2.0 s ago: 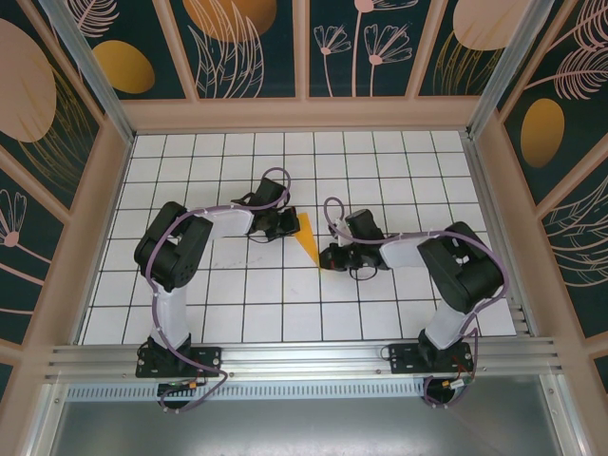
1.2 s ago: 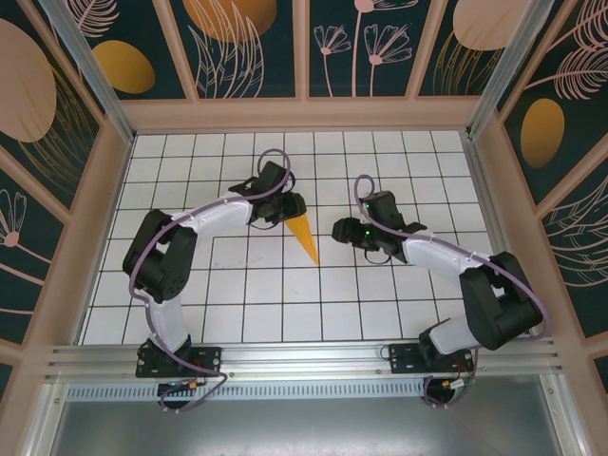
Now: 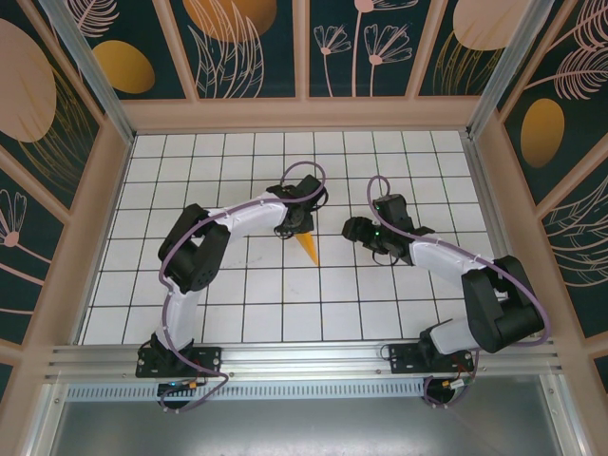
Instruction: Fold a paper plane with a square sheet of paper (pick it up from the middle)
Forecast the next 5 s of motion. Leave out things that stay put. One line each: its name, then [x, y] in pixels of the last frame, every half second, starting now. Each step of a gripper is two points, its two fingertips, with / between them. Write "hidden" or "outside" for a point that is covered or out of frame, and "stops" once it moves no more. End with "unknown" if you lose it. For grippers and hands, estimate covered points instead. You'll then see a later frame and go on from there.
orange folded paper plane: [303, 233] [306, 225] [324, 224] [331, 227] [325, 233] [324, 235] [323, 237] [324, 237] [327, 236] [332, 234] [333, 233]
robot's left gripper: [290, 227]/[298, 226] [298, 214]/[298, 214] [319, 199]/[320, 199] [321, 221]/[322, 221] [316, 228]/[316, 228] [314, 230]/[314, 230] [313, 230]/[314, 230] [313, 232]/[313, 232] [313, 232]/[314, 232] [291, 217]/[305, 210] [266, 215]/[292, 203]
robot's right gripper: [347, 230]/[364, 238] [348, 229]/[365, 237] [356, 221]/[372, 230] [347, 226]/[357, 232] [326, 231]/[334, 234] [323, 235]/[331, 238] [321, 239]/[332, 244] [316, 246]/[329, 250] [323, 245]/[327, 247] [333, 242]/[333, 242] [335, 239]/[338, 239]

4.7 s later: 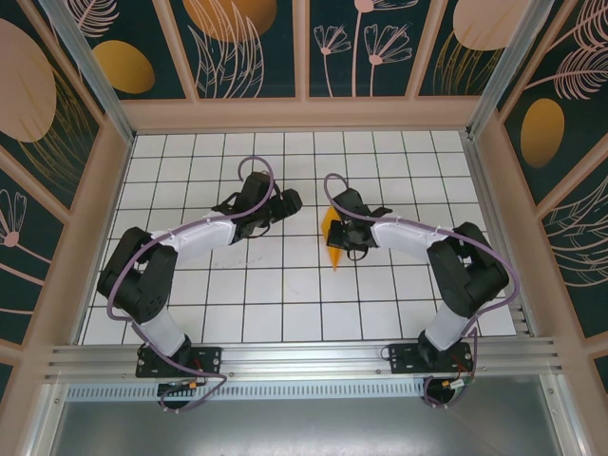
orange folded paper plane: [333, 234] [333, 233] [329, 230] [325, 219] [326, 204] stops
robot's left gripper: [275, 211]/[296, 201] [264, 215]/[291, 203] [262, 217]/[289, 205] [242, 219]/[270, 204] [233, 227]/[260, 211] [235, 227]/[262, 212] [235, 222]/[262, 207] [203, 188]/[234, 174] [143, 226]/[175, 209] [150, 217]/[184, 206] [162, 211]/[195, 205]
robot's right gripper: [337, 240]/[337, 240] [335, 243]/[338, 243] [331, 241]/[335, 241] [330, 232]/[331, 232] [328, 210]/[328, 210] [328, 210]/[331, 210] [321, 199]/[334, 201] [362, 152]/[396, 162] [430, 198]/[461, 214] [423, 207]/[454, 218] [412, 202]/[444, 208]

